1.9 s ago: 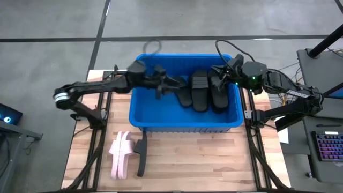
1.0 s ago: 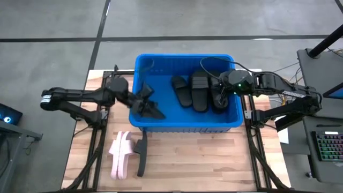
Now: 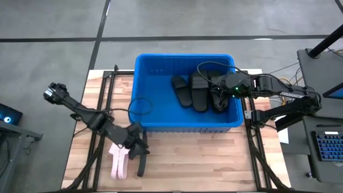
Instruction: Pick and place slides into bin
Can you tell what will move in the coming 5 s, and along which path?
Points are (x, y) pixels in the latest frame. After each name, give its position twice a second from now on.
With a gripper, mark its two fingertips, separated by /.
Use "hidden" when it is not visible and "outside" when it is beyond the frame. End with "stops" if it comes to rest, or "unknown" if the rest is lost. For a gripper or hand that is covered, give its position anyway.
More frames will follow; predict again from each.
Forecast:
small black slide sandal: (141, 152) (141, 152) (141, 152) (141, 152) (141, 152) (142, 153) (143, 152) (150, 158) (157, 143) (162, 112) (167, 80)
robot's left gripper: (148, 148)/(149, 153) (141, 151)/(144, 156) (135, 148)/(137, 155) (134, 151)/(136, 158) (134, 147)/(137, 154) (134, 144)/(137, 150) (140, 145)/(142, 148) (148, 152)/(148, 152) (168, 141)/(168, 141) (169, 91)/(169, 91) (162, 69)/(162, 69)

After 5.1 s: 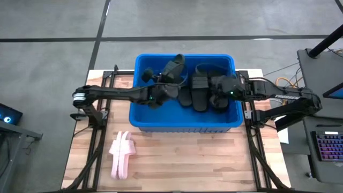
small black slide sandal: (168, 73) (170, 82) (172, 81) (174, 80) (172, 82) (162, 88) (161, 91) (162, 92) (164, 92) (166, 91) (167, 91)
robot's left gripper: (165, 69)/(165, 69) (165, 74)/(165, 74) (166, 73)/(166, 73) (174, 72)/(174, 72) (167, 73)/(167, 73) (157, 83)/(157, 83) (158, 85)/(158, 85) (161, 86)/(161, 86) (164, 84)/(168, 87) (168, 81)/(174, 87) (167, 80)/(173, 86)
robot's right gripper: (210, 90)/(210, 90) (221, 70)/(221, 70) (222, 66)/(222, 66) (219, 67)/(220, 67) (218, 68)/(218, 68) (218, 69)/(218, 69) (218, 69)/(218, 69) (218, 68)/(218, 67) (221, 64)/(221, 64) stops

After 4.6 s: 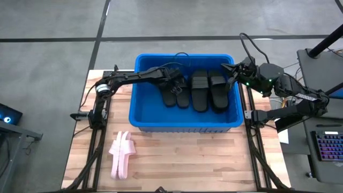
robot's left gripper: (168, 80)/(175, 86) (161, 81)/(168, 86) (156, 90)/(156, 90) (158, 89)/(158, 89) (161, 87)/(161, 87) (158, 87)/(158, 87) (157, 90)/(157, 90) (155, 111)/(155, 111) (166, 123)/(165, 124) (170, 152)/(170, 153) (165, 150)/(165, 151)
robot's right gripper: (221, 65)/(221, 65) (221, 65)/(221, 65) (221, 65)/(221, 65) (221, 65)/(221, 65) (221, 65)/(221, 65) (221, 65)/(221, 65) (220, 65)/(220, 65) (205, 71)/(205, 71) (204, 76)/(204, 76) (222, 81)/(222, 80) (233, 95)/(233, 95)

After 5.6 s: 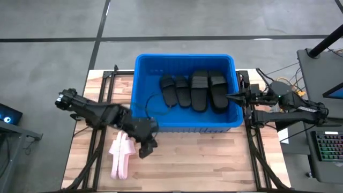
pink slide sandal: (125, 154) (125, 154) (125, 154) (125, 154) (125, 154) (125, 154) (127, 154) (127, 154) (137, 158) (154, 162) (177, 162)
robot's left gripper: (157, 145)/(157, 146) (144, 150)/(144, 152) (137, 153)/(137, 156) (133, 149)/(132, 159) (131, 147)/(131, 157) (132, 146)/(131, 155) (132, 142)/(131, 151) (133, 147)/(133, 149) (142, 152)/(142, 152) (164, 156)/(164, 156) (184, 158)/(184, 158)

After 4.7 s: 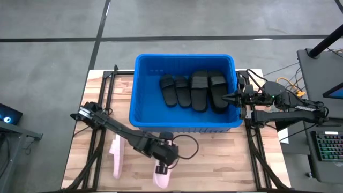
pink slide sandal: (164, 163) (186, 162) (191, 133) (175, 110) (160, 86) (155, 84) (154, 86) (153, 87) (150, 87) (149, 89) (147, 92)
robot's left gripper: (173, 157)/(173, 157) (193, 153)/(193, 153) (194, 122)/(194, 122) (181, 80)/(181, 80) (163, 70)/(163, 70) (155, 75)/(155, 75) (157, 76)/(157, 76) (153, 81)/(153, 81) (151, 75)/(151, 75) (151, 81)/(151, 81) (150, 80)/(151, 85)
robot's right gripper: (221, 98)/(221, 98) (221, 98)/(221, 98) (222, 95)/(222, 94) (228, 70)/(228, 70) (221, 72)/(221, 72) (216, 71)/(216, 71) stops

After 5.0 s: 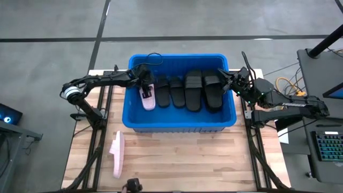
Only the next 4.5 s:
robot's left gripper: (150, 80)/(151, 85) (149, 75)/(152, 85) (153, 84)/(153, 92) (138, 99)/(139, 103) (127, 123)/(131, 126) (118, 147)/(124, 155) (109, 146)/(114, 158) (103, 143)/(110, 153) (104, 149)/(110, 159) (106, 150)/(111, 160)
robot's right gripper: (217, 69)/(217, 69) (217, 70)/(217, 69) (217, 70)/(217, 69) (217, 70)/(217, 69) (215, 73)/(215, 73) (213, 76)/(213, 76) stops

